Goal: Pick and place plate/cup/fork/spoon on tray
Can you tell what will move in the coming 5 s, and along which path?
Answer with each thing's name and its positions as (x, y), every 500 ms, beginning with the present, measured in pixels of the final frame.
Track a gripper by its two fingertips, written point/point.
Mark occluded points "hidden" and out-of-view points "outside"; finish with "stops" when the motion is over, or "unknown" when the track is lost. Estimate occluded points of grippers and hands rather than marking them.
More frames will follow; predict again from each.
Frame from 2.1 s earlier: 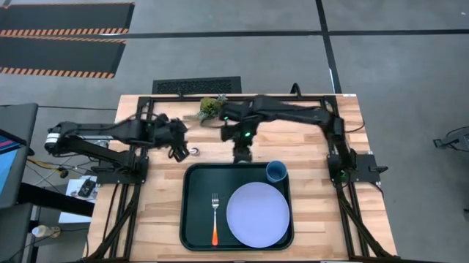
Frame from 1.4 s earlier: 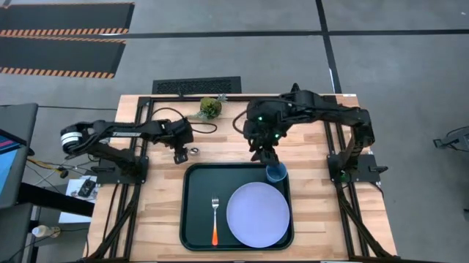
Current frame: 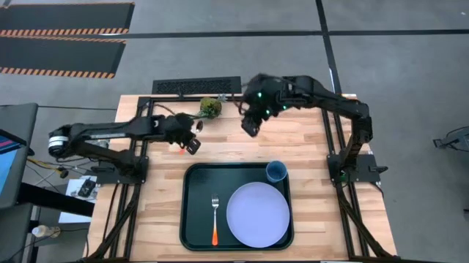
orange-handled spoon: (191, 137) (195, 140) (199, 143) (201, 146) (202, 147) (202, 147) (204, 153) (205, 169) (205, 205) (199, 218) (201, 218)
robot's left gripper: (195, 135)/(195, 135) (201, 133)/(201, 133) (202, 138)/(202, 138) (205, 141)/(205, 141) (206, 140)/(206, 140) (206, 139)/(206, 139) (207, 142)/(208, 145) (190, 146)/(195, 154) (175, 137)/(180, 144) (171, 136)/(176, 144) (171, 135)/(176, 142)
robot's right gripper: (241, 124)/(246, 117) (213, 127)/(217, 120) (210, 127)/(215, 121) (207, 130)/(212, 124) (209, 131)/(214, 124) (211, 128)/(212, 127) (212, 129)/(212, 129) (211, 151)/(211, 151) (204, 186)/(204, 186) (200, 197)/(200, 197) (200, 198)/(200, 198)

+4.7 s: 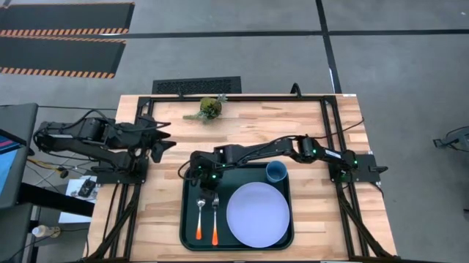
robot's right gripper: (200, 198)/(200, 198) (200, 197)/(200, 197) (202, 199)/(202, 199) (202, 200)/(202, 200) (201, 203)/(201, 202) (201, 205)/(202, 204) (201, 205)/(201, 202) (202, 207)/(202, 202) (201, 211)/(201, 203) stops

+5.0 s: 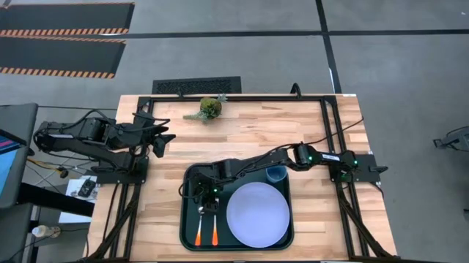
robot's left gripper: (169, 129)/(175, 135) (169, 128)/(175, 135) (168, 129)/(174, 135) (168, 129)/(174, 135) (168, 129)/(174, 135) (168, 129)/(174, 135) (167, 128)/(174, 135) (167, 127)/(173, 133) (167, 128)/(174, 135) (171, 140)/(177, 145) (190, 178)/(190, 178)
robot's right gripper: (202, 213)/(202, 204) (204, 202)/(204, 192) (207, 205)/(207, 197) (207, 201)/(207, 200) (208, 203)/(208, 203) (207, 203)/(207, 203) (204, 202)/(204, 202) (208, 204)/(208, 203) (208, 204)/(208, 203) (212, 201)/(212, 200) (250, 140)/(250, 139)

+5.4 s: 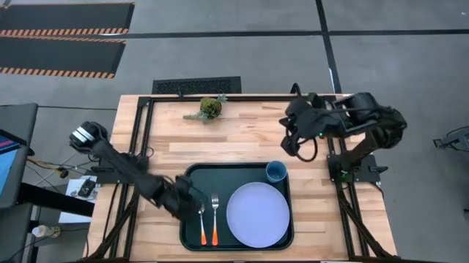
robot's left gripper: (193, 200)/(193, 200) (193, 206)/(193, 206) (197, 201)/(197, 201) (194, 201)/(194, 201) (197, 199)/(197, 199) (193, 197)/(193, 197) (197, 200)/(197, 200) (200, 199)/(200, 199) (205, 168)/(205, 168) (148, 122)/(148, 122) (153, 139)/(153, 139)
robot's right gripper: (279, 124)/(279, 123) (277, 133)/(278, 133) (277, 139)/(277, 138) (277, 140)/(277, 139) (277, 142)/(278, 141) (277, 142)/(278, 141) (277, 142)/(278, 141) (277, 142)/(278, 141) (291, 132)/(291, 130) (332, 120)/(332, 118) (338, 135)/(338, 134)

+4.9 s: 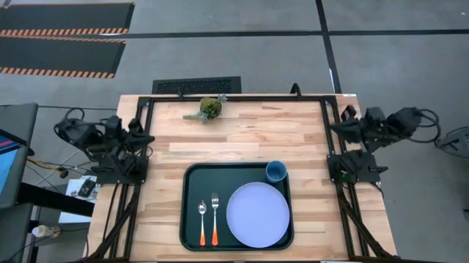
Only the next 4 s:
robot's left gripper: (155, 139)/(155, 139) (161, 156)/(161, 156) (177, 167)/(177, 167) stops
robot's right gripper: (329, 129)/(329, 127) (320, 153)/(319, 152) (304, 159)/(303, 158) (296, 157)/(296, 156) stops

